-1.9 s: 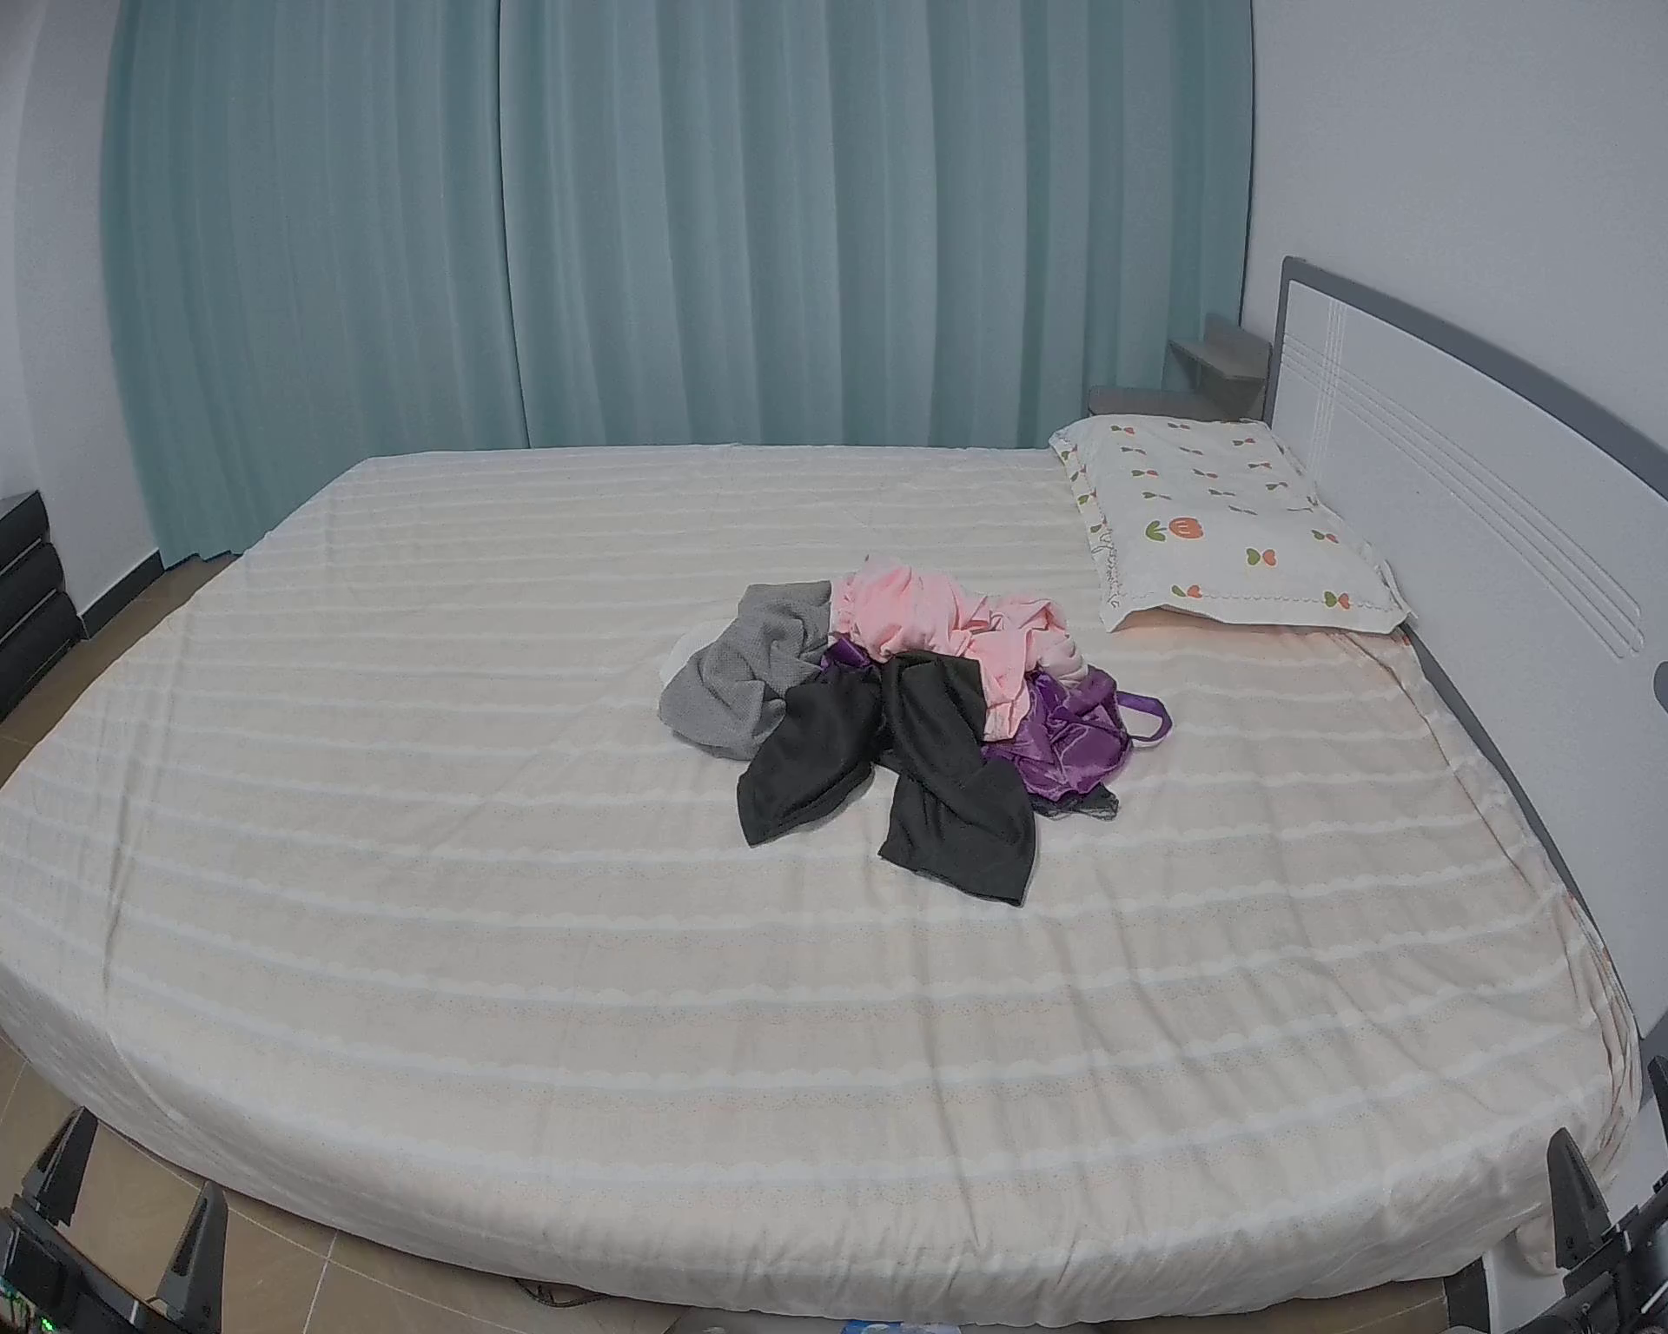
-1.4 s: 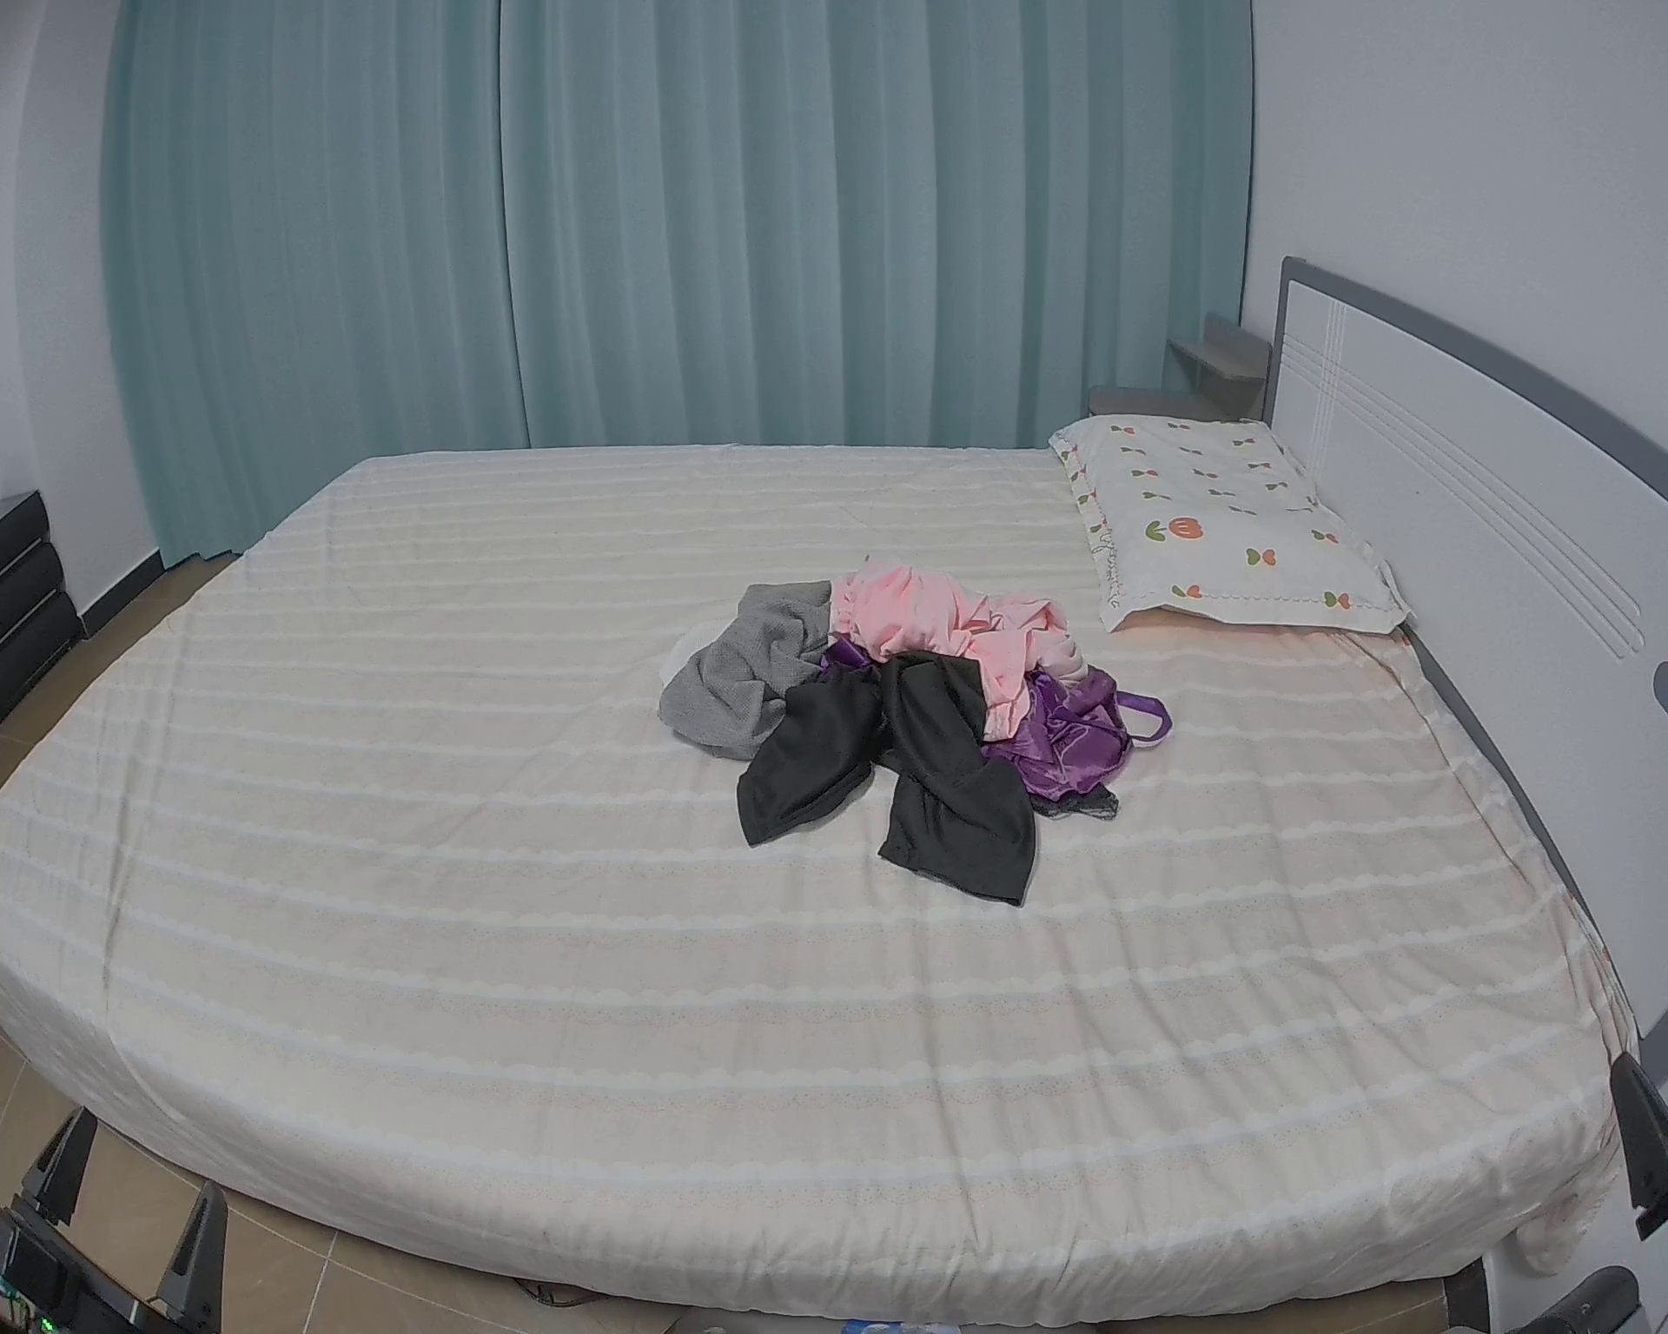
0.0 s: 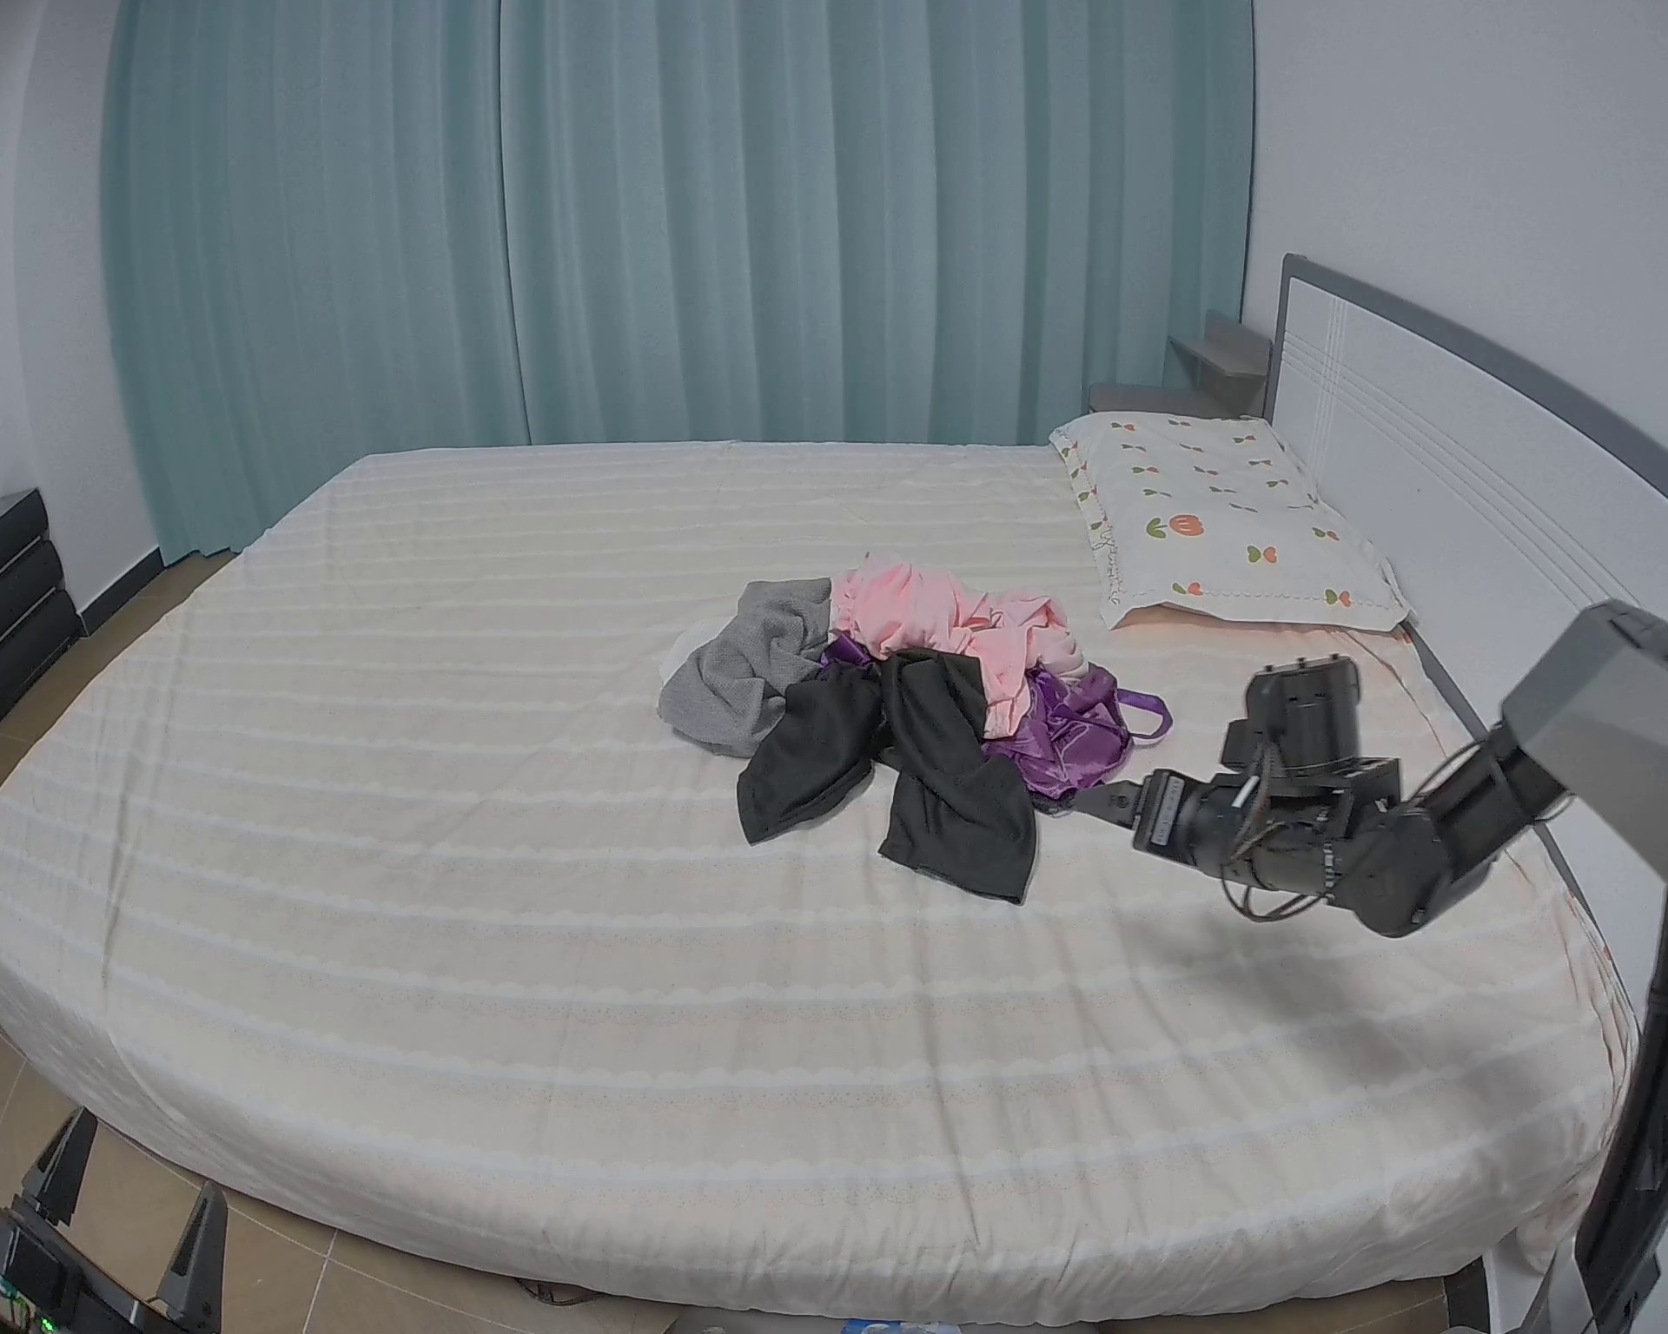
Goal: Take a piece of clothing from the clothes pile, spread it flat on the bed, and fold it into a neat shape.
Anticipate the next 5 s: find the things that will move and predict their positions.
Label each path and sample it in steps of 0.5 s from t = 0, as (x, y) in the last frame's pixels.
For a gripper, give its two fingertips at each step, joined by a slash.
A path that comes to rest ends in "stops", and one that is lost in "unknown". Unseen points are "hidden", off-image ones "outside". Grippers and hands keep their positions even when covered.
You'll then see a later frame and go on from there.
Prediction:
black T-shirt: (894, 769) (894, 769) (894, 769) (894, 769) (900, 771) (912, 788) (954, 853) (984, 874) (1002, 881) stops
robot's left gripper: (90, 1113)/(210, 1185) (90, 1113)/(210, 1185) (90, 1113)/(210, 1185) (90, 1113)/(210, 1185) (90, 1113)/(210, 1185) (90, 1113)/(210, 1185) (90, 1112)/(210, 1185) (84, 1107)/(207, 1182) (40, 977)/(147, 1055) (243, 903)/(367, 976) (520, 909)/(651, 956)
robot's right gripper: (1082, 805)/(1180, 840) (992, 834)/(1087, 868) (958, 845)/(1048, 880) (978, 856)/(998, 865) (1004, 880)/(1009, 882) (1053, 880)/(1059, 884) (1090, 795)/(1095, 799) (1151, 734)/(1155, 739) (1171, 717)/(1175, 722) (1176, 715)/(1179, 719) (1179, 703)/(1183, 707)

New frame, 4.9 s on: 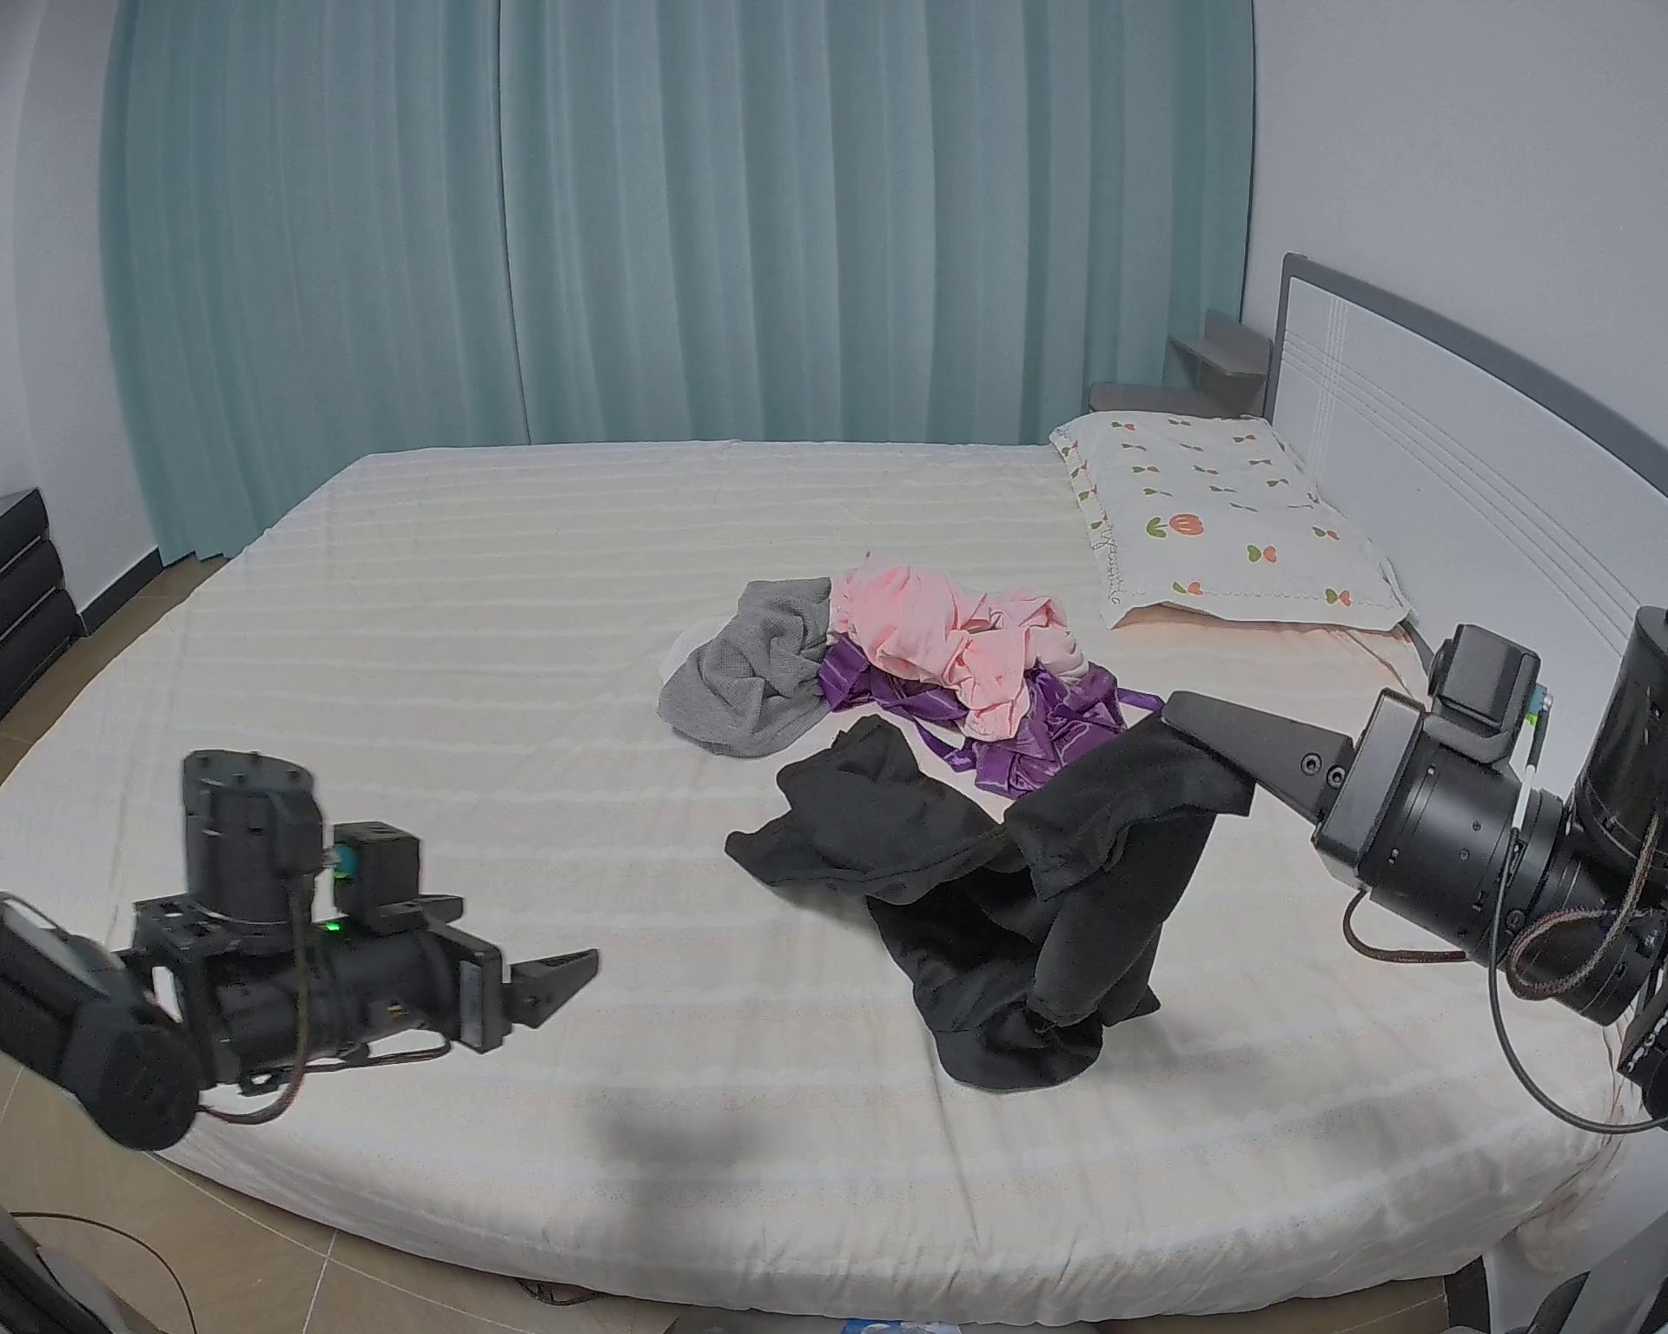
black T-shirt: (1006, 878) (1024, 878) (1029, 876) (1034, 873) (1031, 811) (1027, 735) (970, 852) (938, 920) (935, 908) (937, 898) (963, 900)
robot's left gripper: (458, 904)/(589, 954) (659, 897)/(783, 934) (734, 902)/(846, 940) (791, 884)/(846, 900) (747, 860)/(754, 861) (620, 631)/(629, 629) (597, 692)/(604, 688) (613, 869)/(620, 865) (608, 880)/(615, 876) stops
robot's right gripper: (1176, 708)/(1180, 712) (1199, 681)/(1202, 685) (1209, 661)/(1212, 666) (1212, 656)/(1215, 661) (1226, 603)/(1230, 608) (1264, 348)/(1268, 354) (1210, 582)/(1213, 587) (1184, 747)/(1188, 751) (1180, 774)/(1184, 778) (1183, 757)/(1188, 761) (1193, 748)/(1197, 752)

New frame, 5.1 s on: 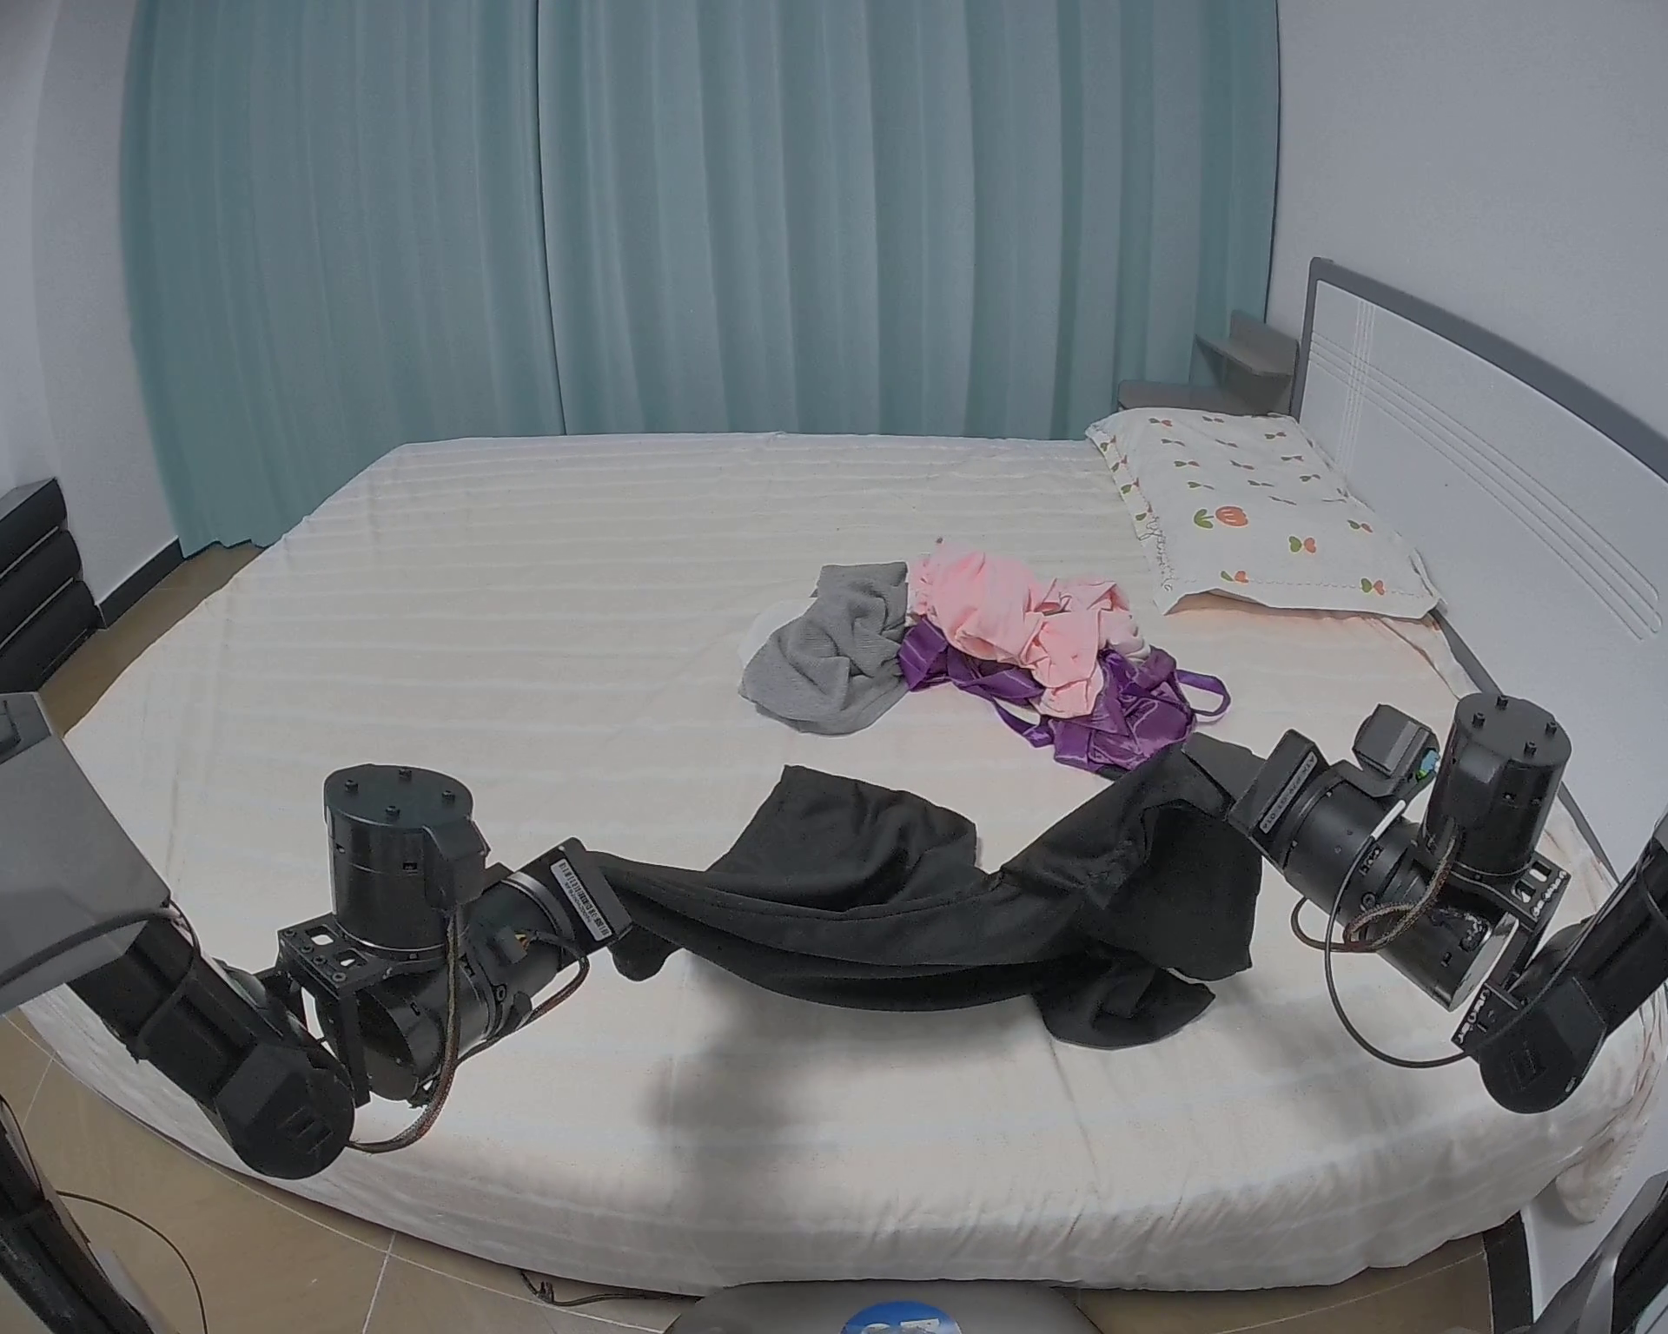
black T-shirt: (970, 902) (993, 904) (1004, 919) (1015, 934) (1017, 951) (1006, 969) (988, 941) (985, 795) (943, 774) (954, 849) (923, 951)
robot's left gripper: (598, 869)/(606, 865) (608, 870)/(615, 866) (607, 867)/(614, 863) (600, 867)/(607, 863) (596, 875)/(603, 871) (574, 910)/(582, 907) (538, 899)/(546, 895) (436, 683)/(444, 676) (515, 528)/(523, 520) (610, 598)/(617, 593) (639, 716)/(645, 711)
robot's right gripper: (1195, 746)/(1199, 750) (1196, 743)/(1200, 748) (1197, 740)/(1201, 744) (1189, 745)/(1193, 750) (1182, 752)/(1186, 756) (1211, 775)/(1215, 779) (1316, 734)/(1319, 739) (1539, 433)/(1540, 441) (1444, 273)/(1449, 281) (1285, 388)/(1290, 393) (1184, 560)/(1190, 564)

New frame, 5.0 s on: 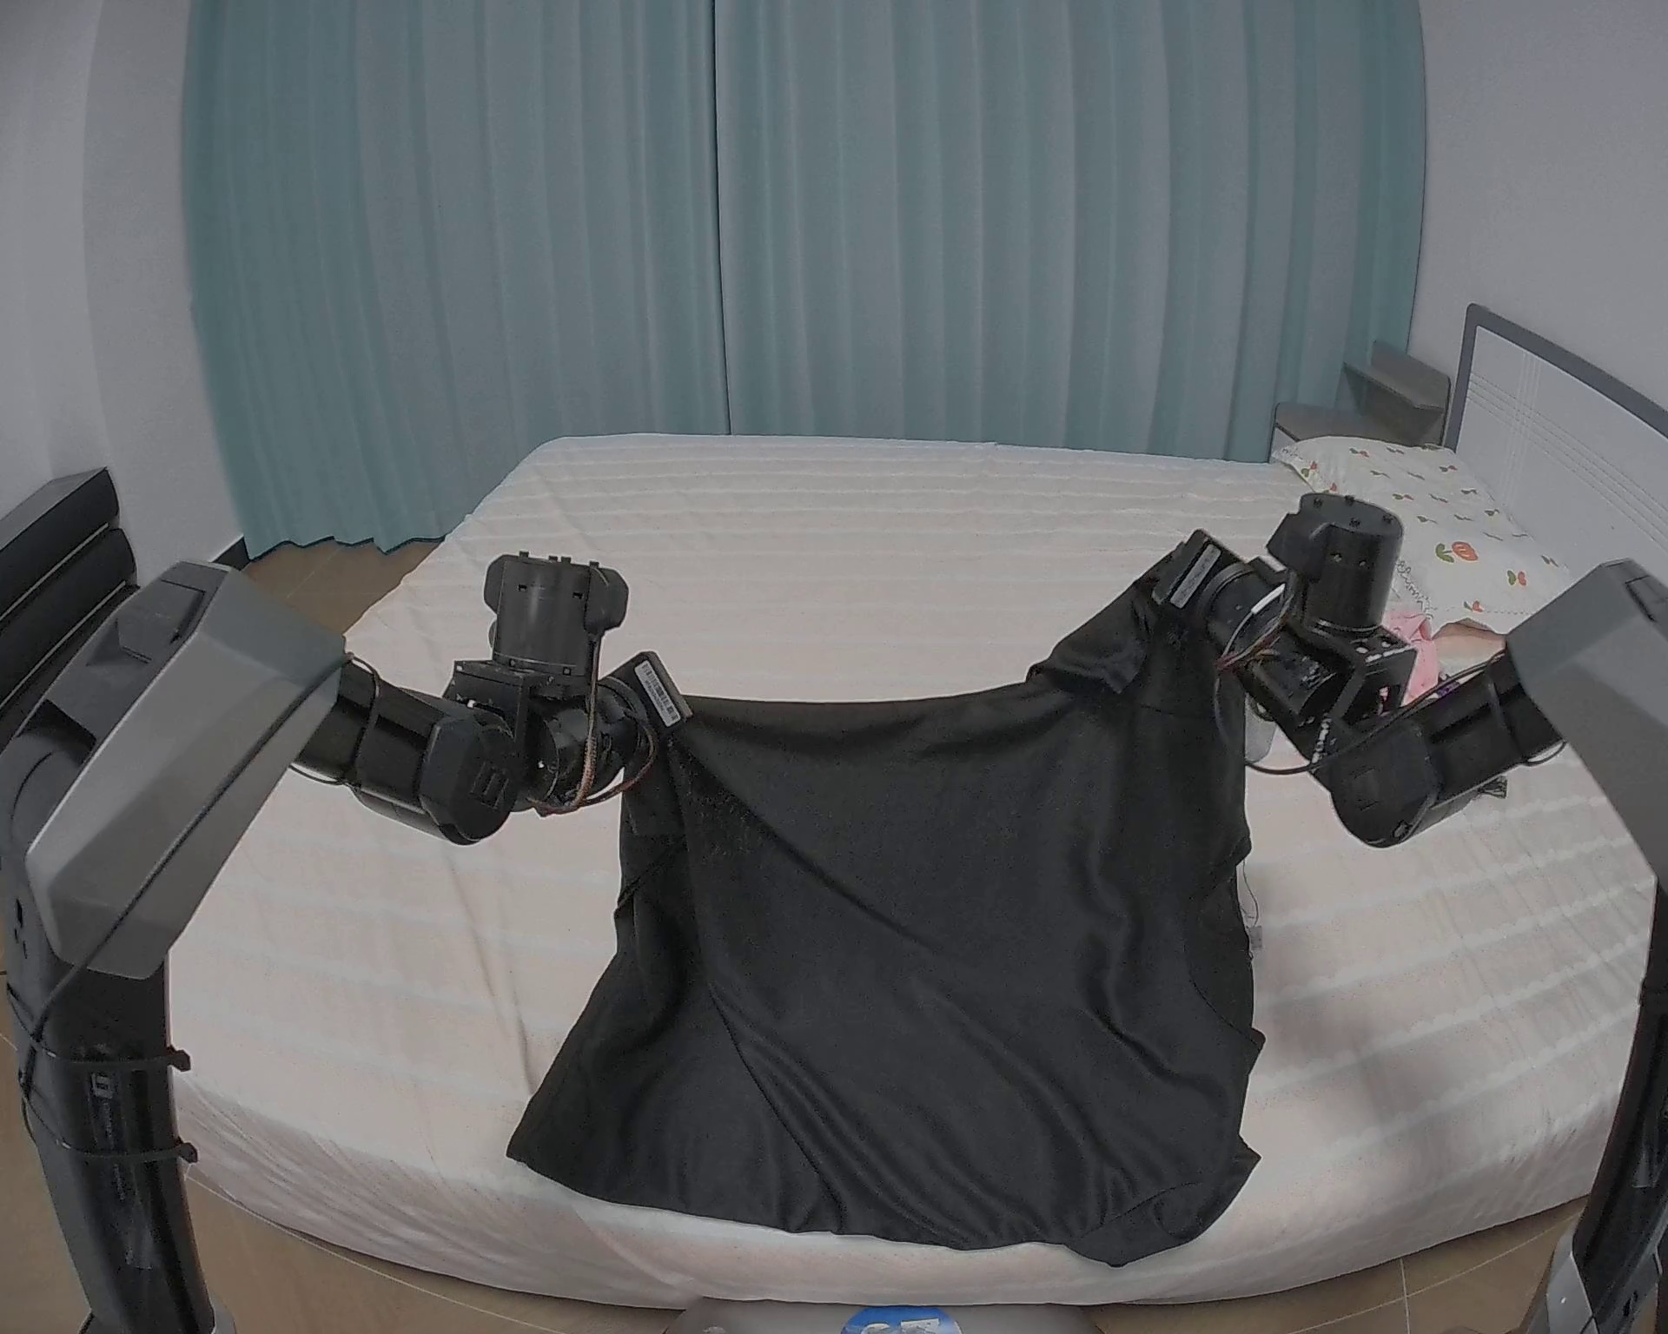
black T-shirt: (923, 951) (915, 979) (908, 1008) (907, 1014) (906, 1007) (899, 982) (886, 981) (875, 987) stops
robot's left gripper: (639, 716)/(645, 711) (608, 785)/(695, 721) (579, 834)/(662, 774) (537, 883)/(625, 818) (504, 1006)/(599, 937) (528, 1038)/(620, 960) (529, 1046)/(622, 969) (476, 1112)/(570, 1044) (460, 1120)/(546, 1050) (470, 1110)/(557, 1043) (480, 1111)/(570, 1051)
robot's right gripper: (1184, 560)/(1190, 564) (1102, 638)/(1185, 690) (1138, 720)/(1217, 770) (1165, 784)/(1238, 846) (1204, 904)/(1277, 962) (1200, 957)/(1275, 1012) (1196, 965)/(1271, 1020) (1194, 980)/(1270, 1033) (1193, 991)/(1270, 1043) stops

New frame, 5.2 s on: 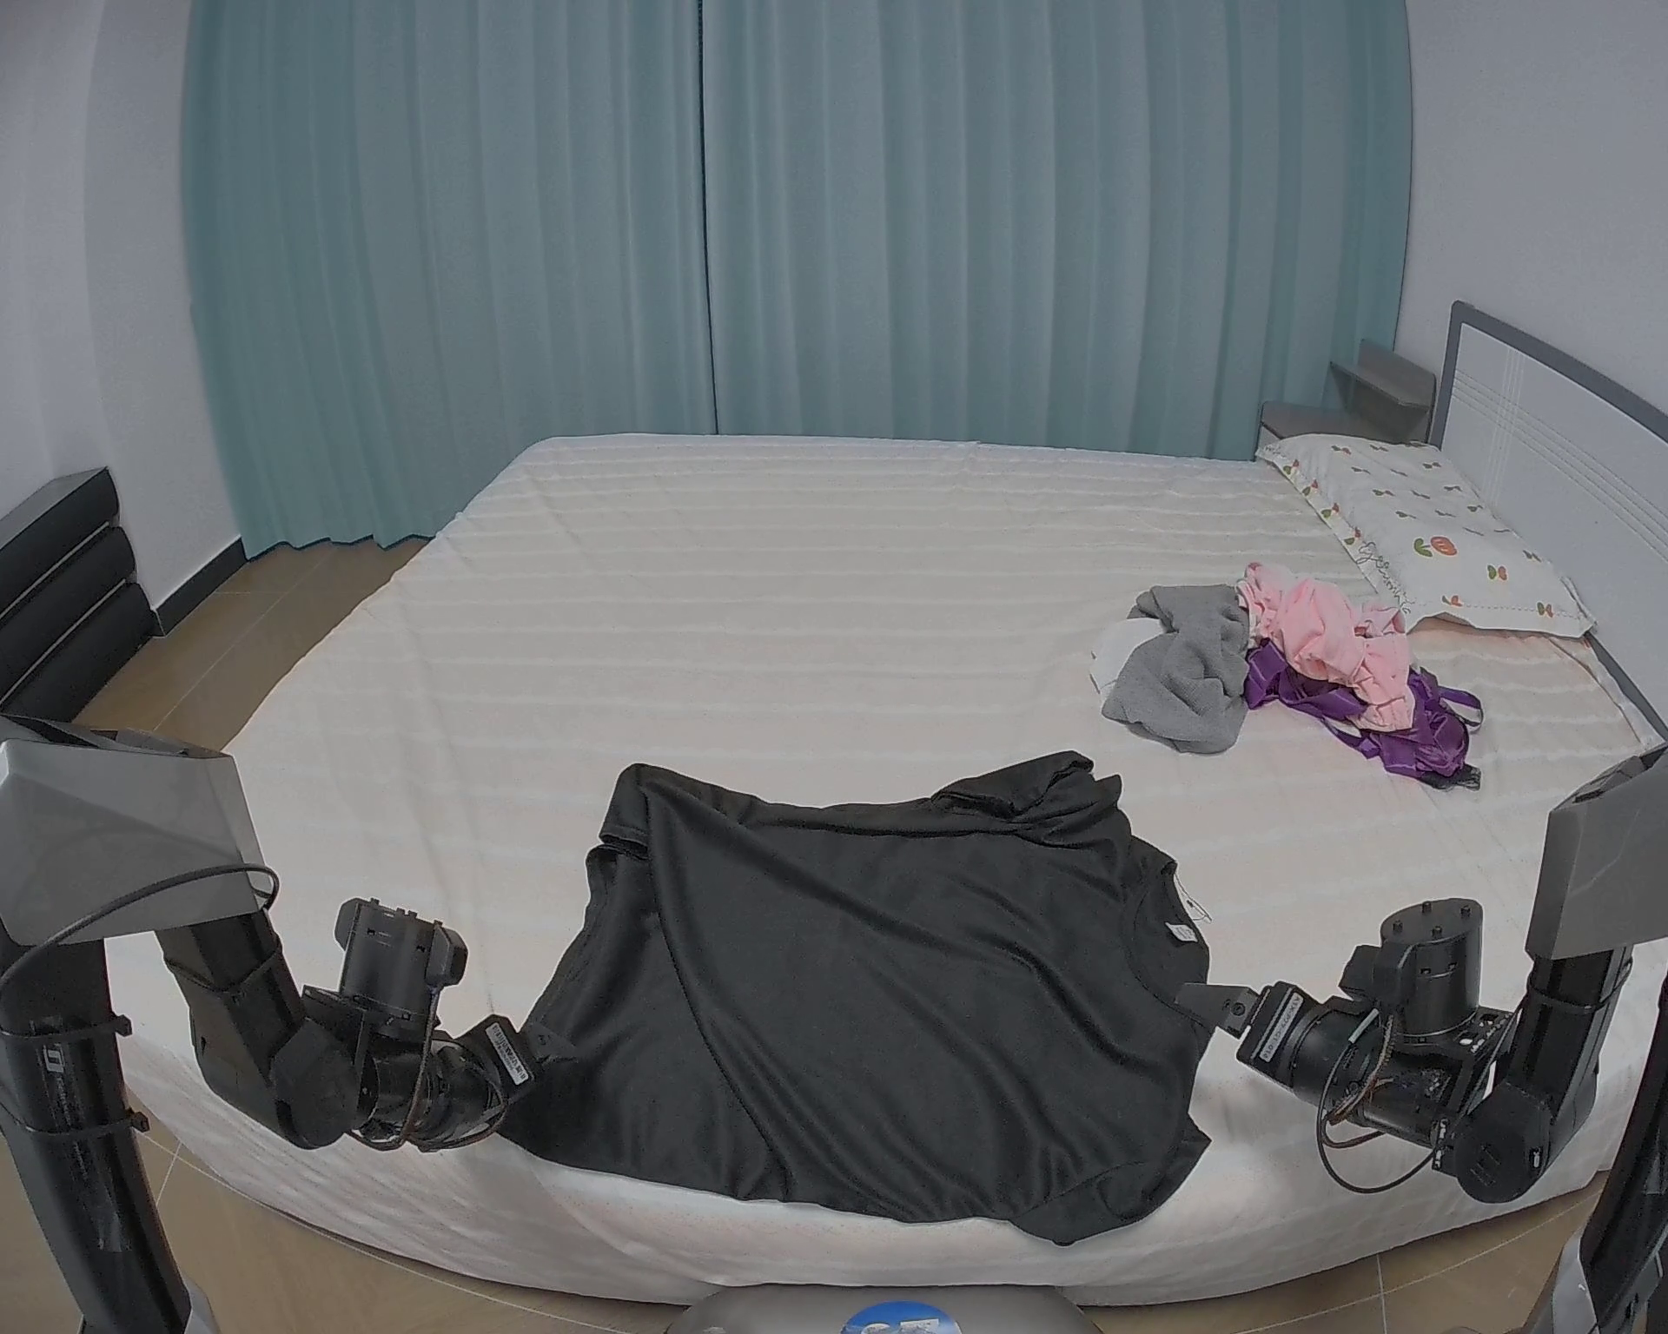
black T-shirt: (865, 993) (863, 993) (863, 993) (860, 973) (858, 954) (858, 945) (858, 936) (858, 928) (856, 928) (857, 930) (865, 945)
robot's left gripper: (479, 1110)/(569, 1051) (499, 1122)/(504, 1119) (481, 1125)/(486, 1121) (481, 1124)/(486, 1120) (486, 1107)/(492, 1104) (495, 1081)/(500, 1078) (475, 1069)/(480, 1065) (465, 1060)/(469, 1057) (452, 1054)/(457, 1051) stops
robot's right gripper: (1187, 995)/(1265, 1045) (1170, 1001)/(1246, 1053) (1150, 1004)/(1227, 1055) (1173, 1005)/(1179, 1008) (1181, 837)/(1185, 840) (1149, 781)/(1174, 796) (1153, 818)/(1223, 869) (1145, 990)/(1219, 1032) (1121, 1042)/(1200, 1076) (1148, 1066)/(1172, 1075) (1206, 1094)/(1211, 1095)

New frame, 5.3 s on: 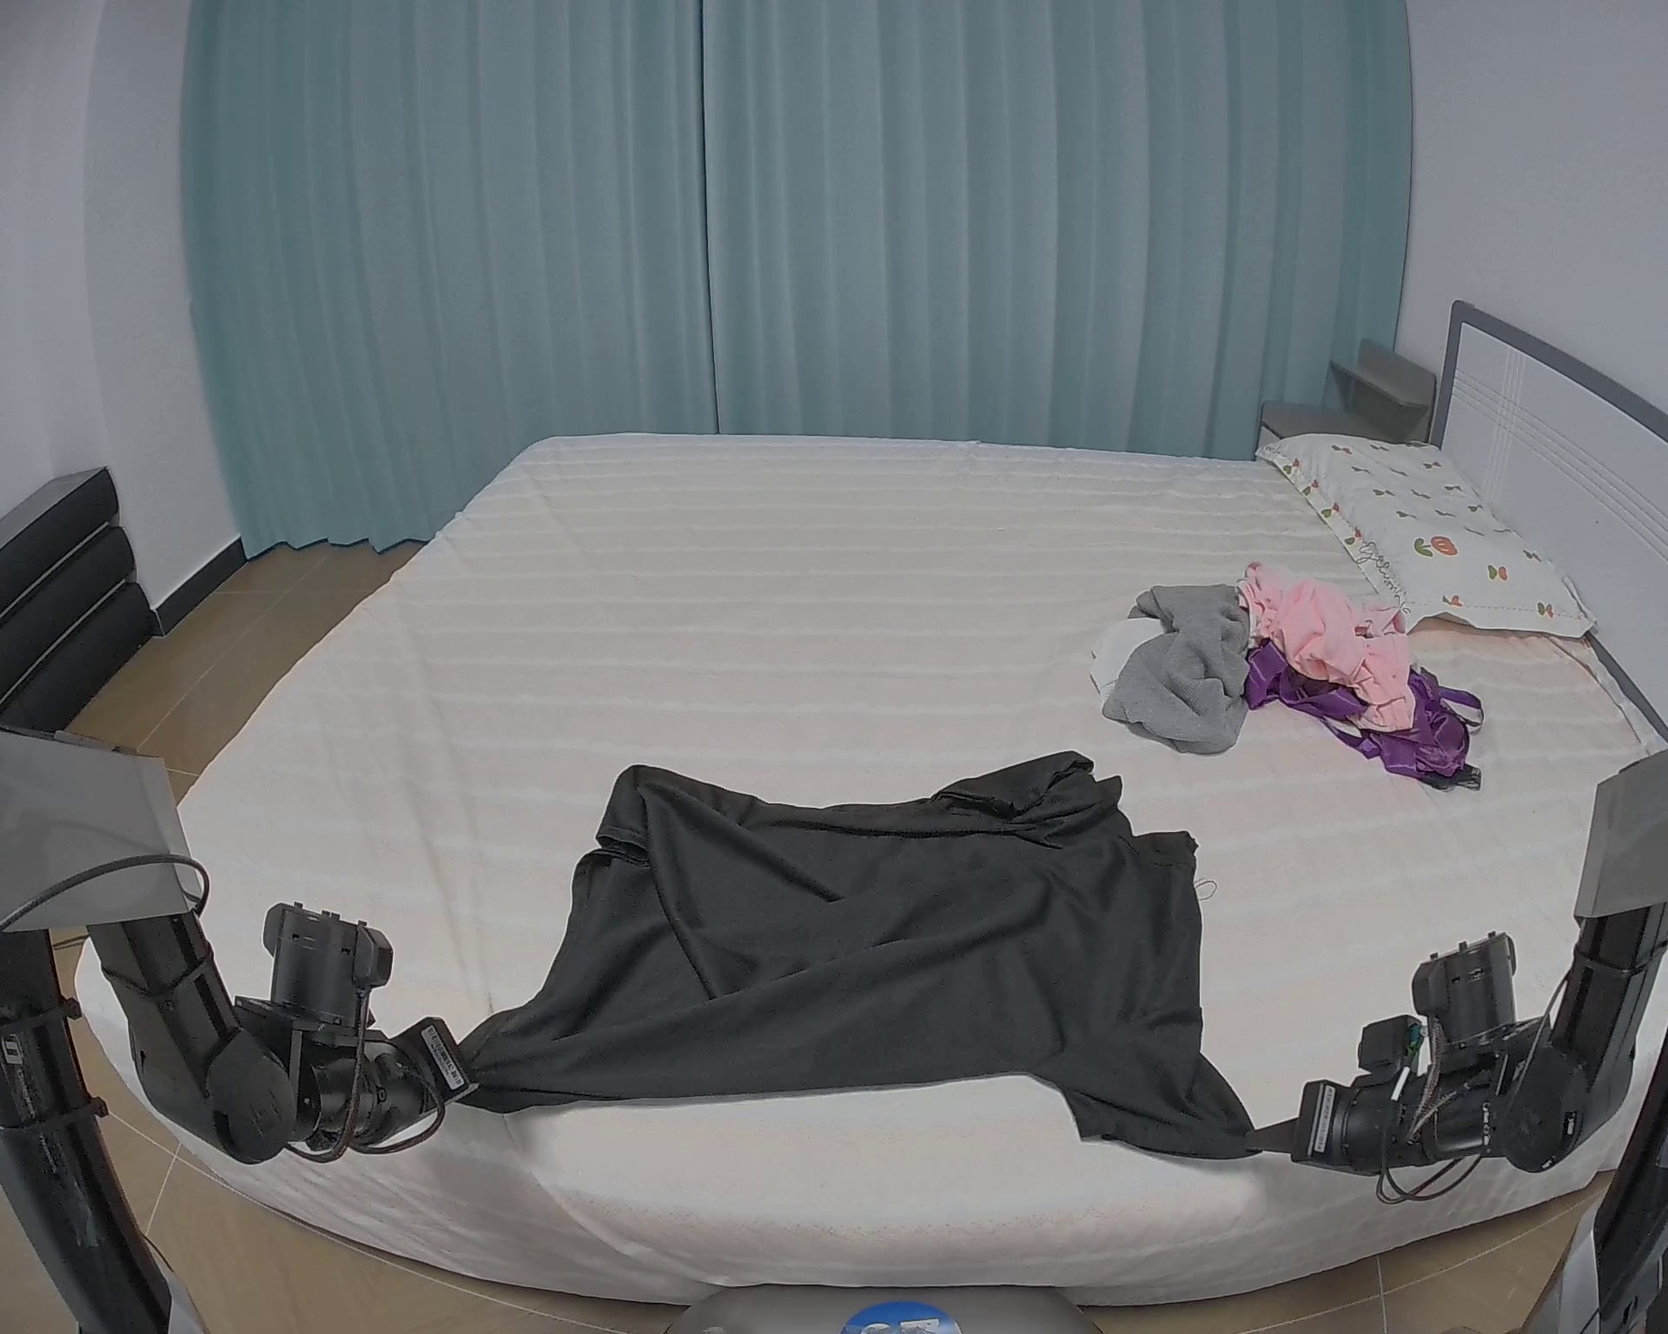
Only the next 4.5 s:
black T-shirt: (871, 954) (876, 980) (873, 998) (873, 998) (882, 1001) (898, 1006) (886, 1011) (871, 1031) (871, 1045) (871, 1047)
robot's left gripper: (450, 1078)/(455, 1075) (457, 1102)/(462, 1100) (459, 1145)/(477, 1140) (419, 1118)/(524, 1078) (408, 1088)/(504, 1036) (424, 1090)/(518, 1032) (442, 1087)/(534, 1022) (460, 1055)/(548, 982) (485, 955)/(567, 877) (540, 875)/(616, 802)
robot's right gripper: (1250, 1140)/(1254, 1141) (1295, 1190)/(1299, 1191) (1293, 1212)/(1319, 1210) (1236, 1092)/(1310, 1124) (1219, 1091)/(1292, 1127) stops

